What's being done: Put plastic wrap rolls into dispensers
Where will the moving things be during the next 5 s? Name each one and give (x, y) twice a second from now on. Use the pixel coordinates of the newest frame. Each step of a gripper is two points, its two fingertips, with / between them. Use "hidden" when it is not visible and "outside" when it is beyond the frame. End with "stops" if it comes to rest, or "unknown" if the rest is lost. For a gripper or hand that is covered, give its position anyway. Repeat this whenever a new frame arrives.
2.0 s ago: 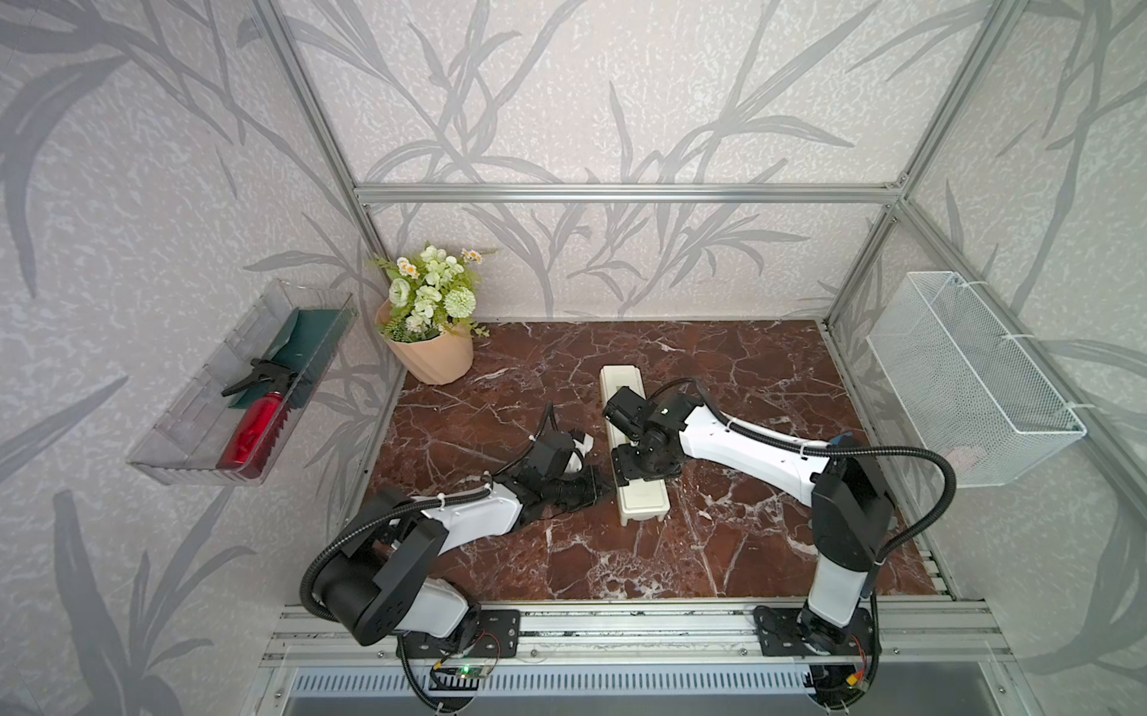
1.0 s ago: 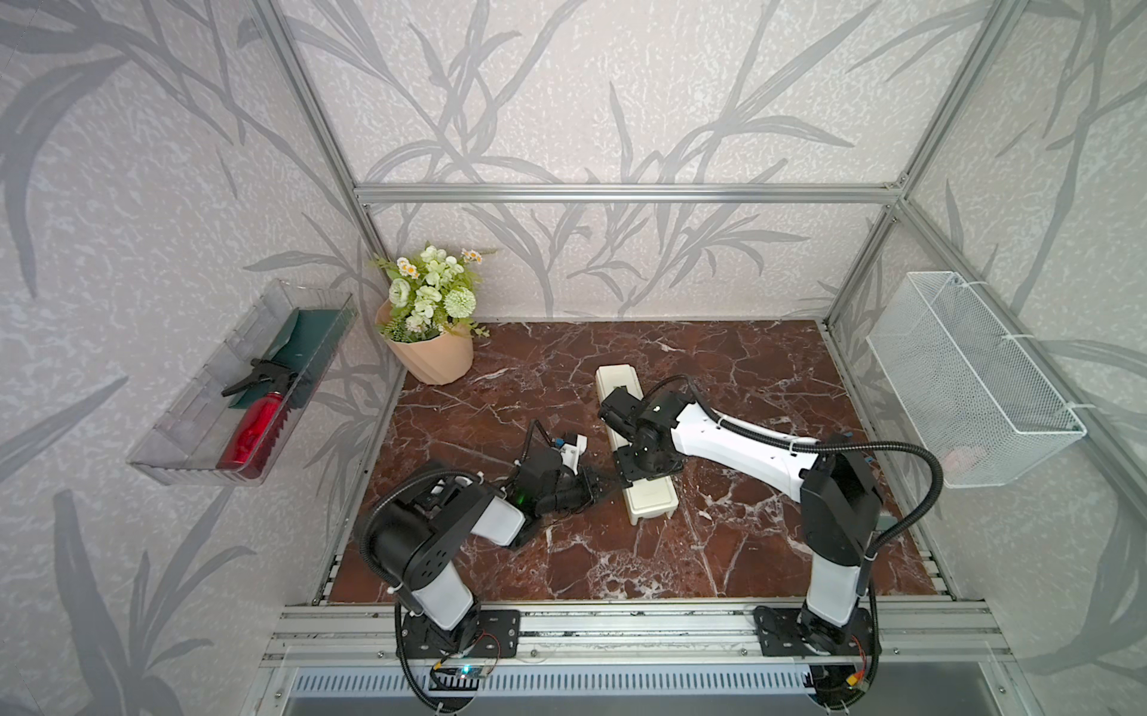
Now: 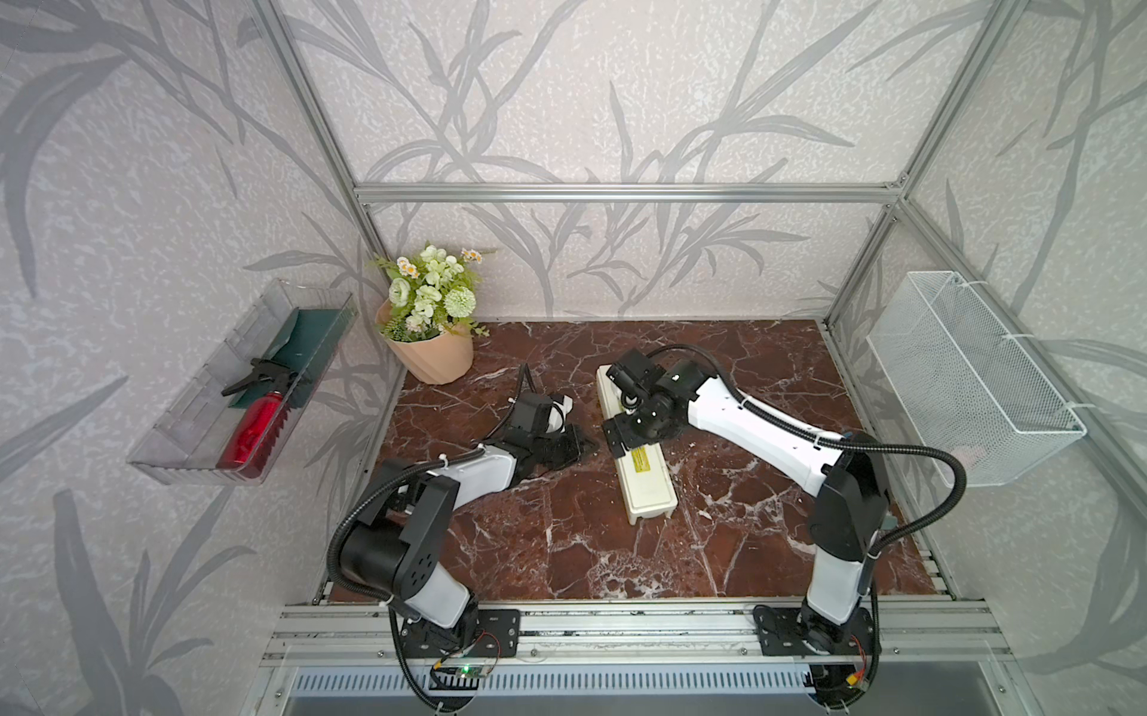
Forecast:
robot's left gripper: (596, 446)/(597, 445) (591, 409)/(594, 407) (592, 401)/(596, 398) (594, 396)/(598, 393) (596, 398)/(598, 396) (597, 391)/(599, 389) (601, 390)/(601, 390) (607, 394)/(607, 393) (602, 419)/(603, 418) (594, 421)/(599, 416) (575, 423)/(602, 404)
robot's right gripper: (612, 446)/(652, 432) (598, 381)/(632, 372) (604, 390)/(638, 379) (605, 385)/(634, 378) (604, 388)/(632, 380) (603, 388)/(631, 381) (605, 388)/(633, 380) (607, 390)/(635, 380) (606, 393)/(634, 381) (602, 395)/(636, 381) (629, 413)/(666, 392)

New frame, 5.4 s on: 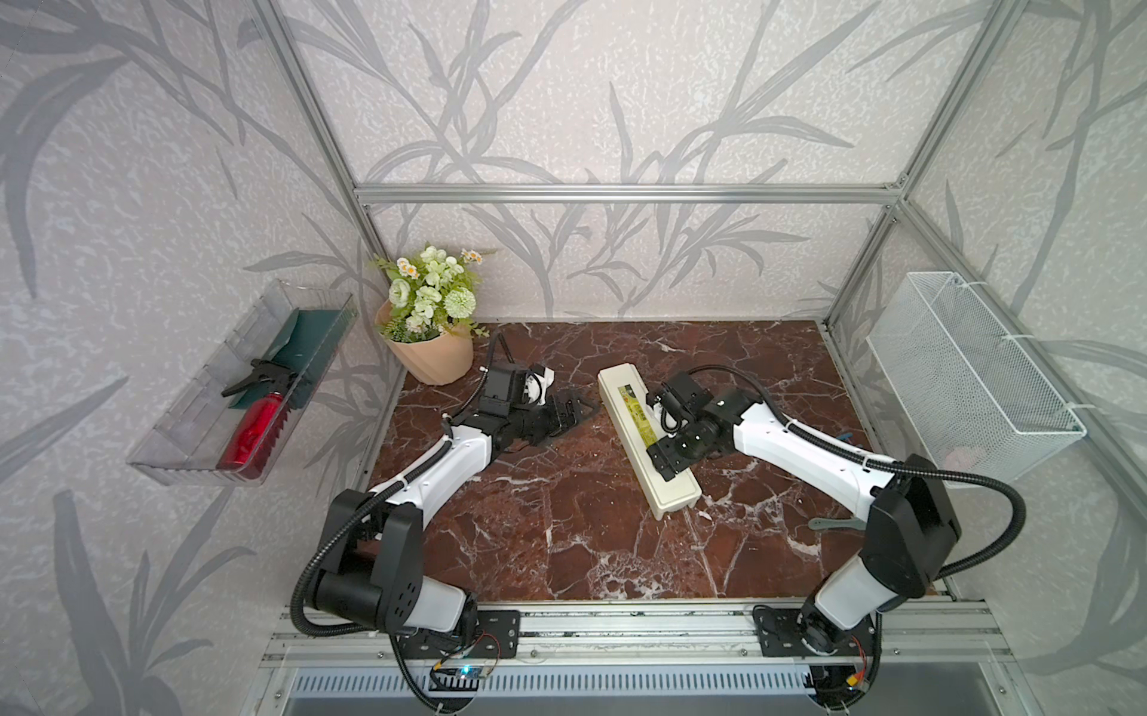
robot's left gripper: (570, 428)/(598, 410) (567, 436)/(595, 417) (568, 441)/(596, 422) (586, 437)/(609, 420) (616, 427)/(632, 413) (636, 418)/(651, 403) (662, 405)/(679, 391) (632, 406)/(669, 397) (504, 394)/(548, 394) (461, 401)/(507, 400) (451, 428)/(494, 422)
robot's right gripper: (656, 467)/(689, 447) (648, 475)/(679, 458) (648, 473)/(678, 457) (646, 472)/(676, 458) (643, 467)/(672, 460) (643, 463)/(671, 461) (679, 440)/(717, 441) (726, 428)/(772, 428) (751, 419)/(798, 422) (748, 420)/(793, 419) (743, 416)/(787, 415)

